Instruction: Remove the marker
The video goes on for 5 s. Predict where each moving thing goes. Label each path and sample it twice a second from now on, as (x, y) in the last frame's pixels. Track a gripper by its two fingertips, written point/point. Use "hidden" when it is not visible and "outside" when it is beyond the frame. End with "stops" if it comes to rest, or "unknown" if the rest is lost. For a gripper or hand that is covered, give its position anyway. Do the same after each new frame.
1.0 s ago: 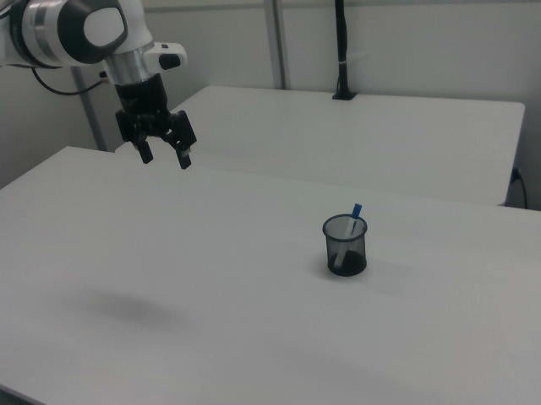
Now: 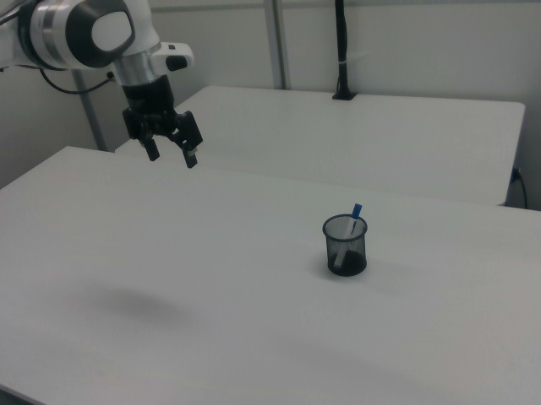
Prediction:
blue and white marker: (348, 236) (348, 236) (348, 236) (348, 236) (348, 236) (351, 229) (354, 219) (357, 209) (317, 208) (276, 207) (273, 221)
gripper: (192, 165)/(158, 159) (244, 171)/(211, 163) (321, 197)/(289, 186) (354, 205)/(327, 195) (363, 210)/(343, 202) (362, 212)/(353, 208) (362, 211)/(356, 209) (368, 185)/(362, 183) (343, 157)/(336, 155) (291, 175)/(285, 174) (274, 219)/(267, 218)

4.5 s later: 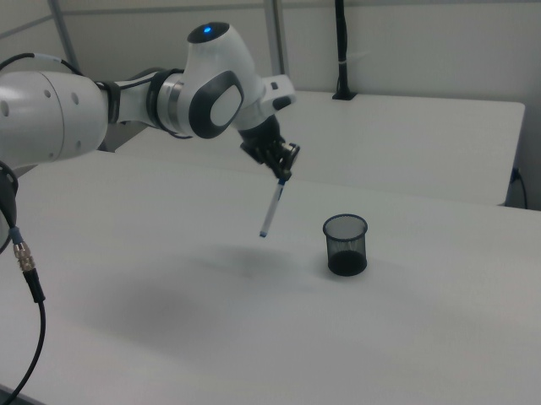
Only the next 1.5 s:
blue and white marker: (273, 207) (273, 222) (274, 238) (274, 253)
gripper: (288, 178)/(282, 176) (274, 220)/(267, 219) (277, 219)/(256, 216) (254, 192)/(220, 189)

